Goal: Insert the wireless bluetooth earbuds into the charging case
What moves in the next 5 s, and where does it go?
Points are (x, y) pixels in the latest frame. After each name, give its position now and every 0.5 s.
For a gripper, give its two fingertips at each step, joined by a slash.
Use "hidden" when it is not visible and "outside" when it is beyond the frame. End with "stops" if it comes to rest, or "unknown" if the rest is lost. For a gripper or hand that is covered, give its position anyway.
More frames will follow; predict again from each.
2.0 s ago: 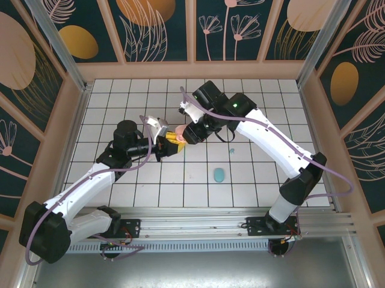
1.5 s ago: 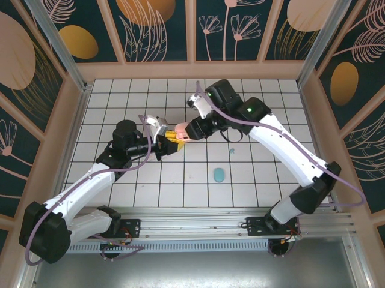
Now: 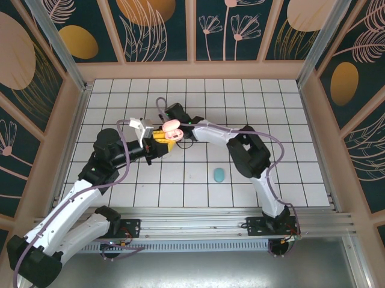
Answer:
robot's right gripper: (155, 140)/(159, 139) (147, 148)/(153, 146) (145, 154)/(151, 151) (148, 154)/(150, 153) (185, 150)/(188, 150) (209, 149)/(214, 150) (216, 147)/(223, 148) (218, 147)/(224, 148) (208, 148)/(213, 148) (211, 150)/(215, 149) (213, 152)/(217, 151)

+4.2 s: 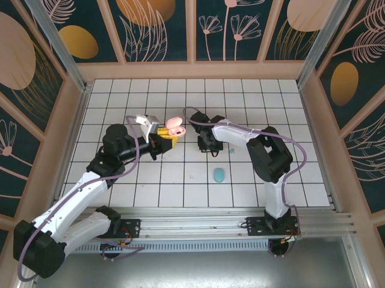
robot's right gripper: (208, 149)/(213, 149) (212, 150)/(216, 150) (212, 152)/(217, 152) (211, 148)/(217, 148) (212, 153)/(218, 153) (211, 155)/(215, 155) (215, 147)/(217, 148) (214, 128)/(216, 128) (197, 128)/(198, 128) (181, 122)/(182, 122) (175, 122)/(175, 122)

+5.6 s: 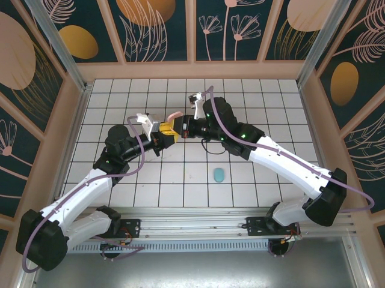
pink charging case: (176, 122) (176, 122) (176, 122) (176, 122) (178, 125) (180, 128) (182, 131) (182, 132) (183, 133) (183, 136) (182, 141)
pink earbud: hidden hidden hidden hidden hidden (177, 131) hidden hidden (180, 138) (180, 140) (179, 144)
robot's left gripper: (175, 127)/(178, 130) (175, 128)/(178, 132) (175, 128)/(177, 131) (174, 128)/(177, 131) (175, 128)/(177, 132) (179, 133)/(181, 136) (180, 136)/(182, 140) (180, 137)/(182, 140) (181, 137)/(182, 141) (181, 140)/(182, 145) (180, 144)/(181, 149)
robot's right gripper: (173, 124)/(173, 124) (173, 125)/(176, 125) (173, 124)/(177, 124) (172, 122)/(177, 122) (173, 123)/(179, 122) (180, 125)/(186, 121) (178, 136)/(184, 130) (178, 139)/(183, 133) (182, 136)/(184, 134) (191, 134)/(191, 132) (189, 140)/(189, 138)

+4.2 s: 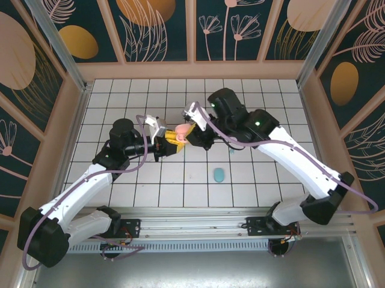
pink charging case: (183, 133) (183, 138) (182, 143) stops
pink earbud: (180, 138) (180, 142) (179, 146) hidden hidden hidden hidden hidden hidden hidden (179, 148)
pink earbud: (186, 139) (185, 143) (184, 147) hidden hidden hidden hidden hidden hidden hidden (212, 211)
robot's left gripper: (181, 138)/(183, 142) (181, 142)/(182, 146) (181, 146)/(181, 151) (181, 147)/(182, 153) stops
robot's right gripper: (187, 137)/(188, 135) (190, 137)/(190, 135) (188, 143)/(188, 141) (185, 152)/(185, 151) (184, 155)/(183, 153) (183, 154)/(182, 152) (182, 154)/(181, 153) (182, 157)/(180, 152) (183, 159)/(179, 151) (183, 157)/(179, 146) (187, 151)/(186, 137)

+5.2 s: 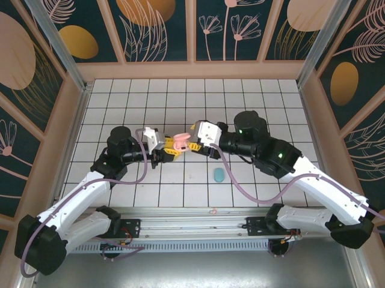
pink charging case: (182, 142) (174, 135) (168, 130) (167, 130) (167, 130) (166, 130) (168, 131) (172, 134) (177, 137) (170, 131) (160, 130)
pink earbud: (178, 145) (171, 138) (167, 134) (165, 134) (165, 134) (164, 133) (166, 135) (170, 138) (174, 140) (168, 135) (159, 134)
robot's left gripper: (179, 145)/(180, 150) (171, 136)/(174, 140) (166, 135)/(169, 139) (164, 135)/(168, 138) (164, 135)/(168, 139) (163, 135)/(167, 138) (164, 135)/(167, 138) (169, 137)/(172, 141) (175, 141)/(177, 145) (167, 135)/(170, 138) (157, 136)/(161, 138)
robot's right gripper: (189, 142)/(192, 129) (218, 141)/(224, 141) (213, 207)/(219, 209) (215, 208)/(221, 211) (211, 210)/(220, 212) (212, 212)/(218, 212) (203, 201)/(208, 201) (203, 163)/(206, 161) (202, 147)/(203, 143) (205, 155)/(206, 152) (199, 155)/(202, 151)

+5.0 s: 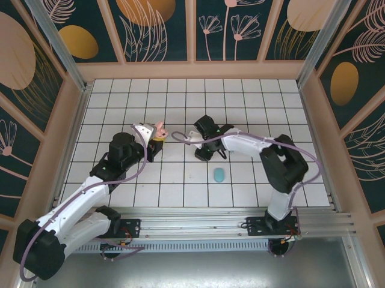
robot's right gripper: (200, 155)/(202, 151) (196, 149)/(203, 143) (203, 148)/(207, 149) (206, 155)/(208, 156) (197, 154)/(200, 153) (197, 151)/(202, 151) (194, 153)/(198, 148) (197, 159)/(199, 154) (198, 159)/(199, 154) (198, 159)/(199, 155) (198, 154)/(199, 153)

